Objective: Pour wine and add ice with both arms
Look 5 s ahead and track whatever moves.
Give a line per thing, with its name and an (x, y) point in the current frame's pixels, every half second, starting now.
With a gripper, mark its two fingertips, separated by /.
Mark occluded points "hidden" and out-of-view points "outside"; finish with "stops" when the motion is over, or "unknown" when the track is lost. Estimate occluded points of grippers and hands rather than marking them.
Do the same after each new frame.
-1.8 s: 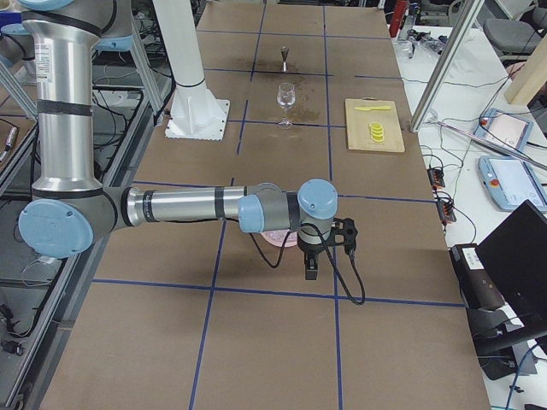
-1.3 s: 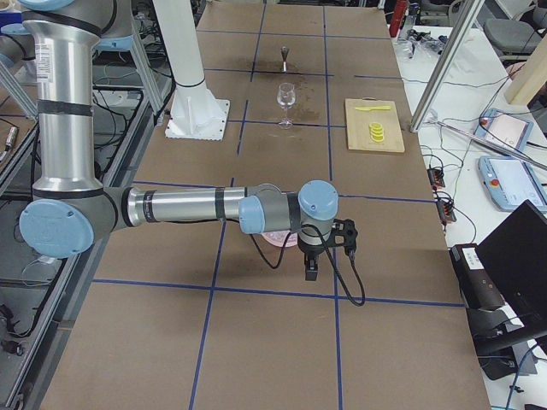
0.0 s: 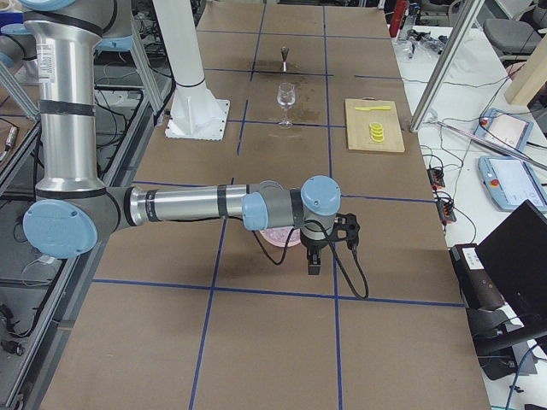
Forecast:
robot's left gripper: outside (317, 10)/(311, 13) (302, 30)/(296, 35) (295, 32)/(291, 39) (289, 37)/(286, 45) (286, 42)/(282, 51) (287, 48)/(283, 57) (288, 52)/(285, 61) (289, 56)/(287, 63) (290, 57)/(289, 60) (292, 54)/(291, 56)

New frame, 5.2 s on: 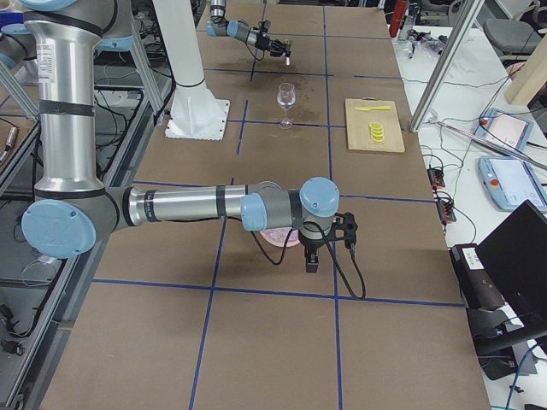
steel jigger: (288, 52) (288, 55) (289, 57) (289, 59) (290, 63) (291, 65) (291, 68) stops
robot's left gripper: (293, 51)/(292, 53) (294, 47)/(293, 50) (294, 56)/(292, 59) (295, 59)/(294, 61) (297, 61)/(295, 64) (298, 65)/(297, 69) stops
robot's right gripper: (309, 237)/(309, 266) (307, 230)/(308, 258) (304, 189)/(306, 215) (291, 182)/(291, 206) (289, 185)/(290, 208) (292, 189)/(292, 212) stops

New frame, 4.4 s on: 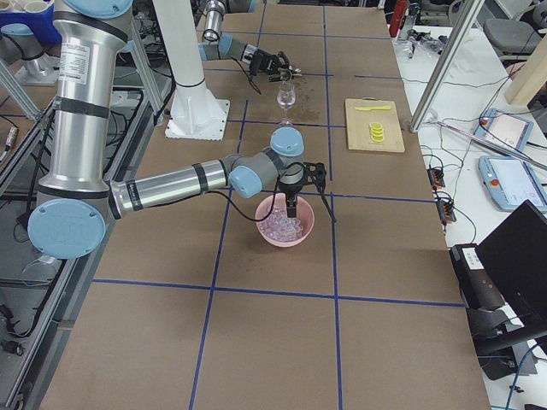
steel jigger: (291, 73) (292, 72) (293, 70) (294, 69) (294, 57) (294, 45) (294, 32) (292, 31) (290, 33) (288, 36) (286, 41)
robot's left gripper: (299, 72)/(297, 76) (300, 70)/(299, 74) (302, 66)/(300, 70) (302, 66)/(301, 69) (306, 60)/(304, 64) (307, 47)/(306, 52) (303, 28)/(302, 32) (298, 27)/(297, 31) (295, 31)/(294, 34) (294, 34)/(293, 36) (292, 39)/(290, 41)

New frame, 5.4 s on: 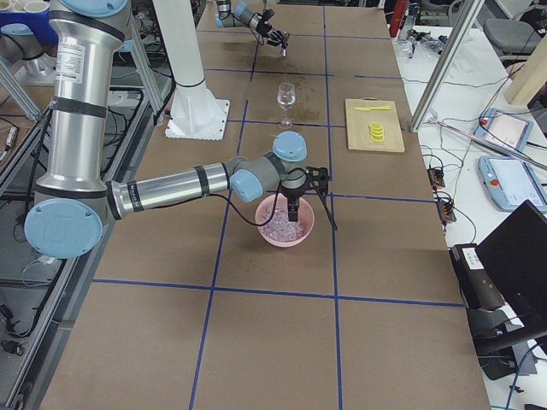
robot's left gripper: (290, 43)/(289, 45) (289, 44)/(287, 46) (289, 45)/(287, 46) (288, 46)/(286, 47) (287, 46)/(286, 48) (287, 46)/(284, 50) (282, 46)/(273, 53) (274, 38)/(264, 43) (278, 21)/(269, 28) (295, 15)/(288, 22) (299, 15)/(293, 21)
robot's right gripper: (295, 195)/(294, 219) (295, 195)/(294, 219) (295, 195)/(294, 219) (294, 195)/(294, 219) (294, 196)/(294, 220) (294, 196)/(294, 220) (294, 196)/(294, 219) (294, 197)/(293, 221) (288, 203)/(286, 227) (283, 201)/(282, 224) (285, 205)/(282, 226)

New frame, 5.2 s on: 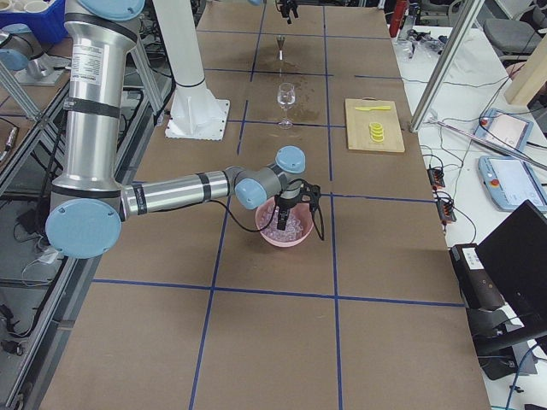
clear ice cube: (281, 227) (281, 227) (283, 222) (287, 207) (306, 150) (301, 108) (293, 90) (287, 83) (284, 85) (285, 93) (286, 99)
robot's left gripper: (300, 15)/(293, 21) (300, 15)/(293, 21) (300, 14)/(293, 20) (300, 14)/(293, 20) (299, 13)/(292, 19) (302, 12)/(297, 18) (308, 11)/(304, 16) (308, 10)/(302, 15) (308, 9)/(303, 14) (307, 6)/(301, 11) outside
robot's right gripper: (285, 208)/(282, 228) (285, 212)/(281, 229) (283, 220)/(281, 226) (289, 198)/(288, 204) (313, 143)/(311, 148) (310, 99)/(307, 103) (293, 84)/(291, 88) (288, 80)/(286, 84) (288, 78)/(284, 85) (291, 77)/(281, 94) (297, 96)/(288, 114)

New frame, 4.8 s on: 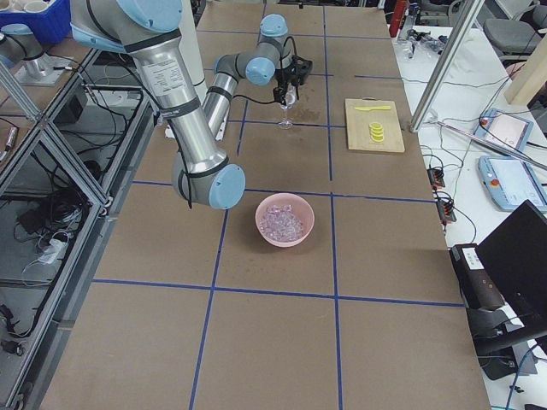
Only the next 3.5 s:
robot's left gripper: outside/(305, 5) outside outside outside outside outside stops
robot's right gripper: (293, 87)/(284, 105) (304, 112)/(296, 131) (308, 154)/(306, 174) (302, 189)/(307, 210) (300, 202)/(305, 226) (299, 212)/(303, 237) (301, 240)/(306, 267) (306, 239)/(311, 267)

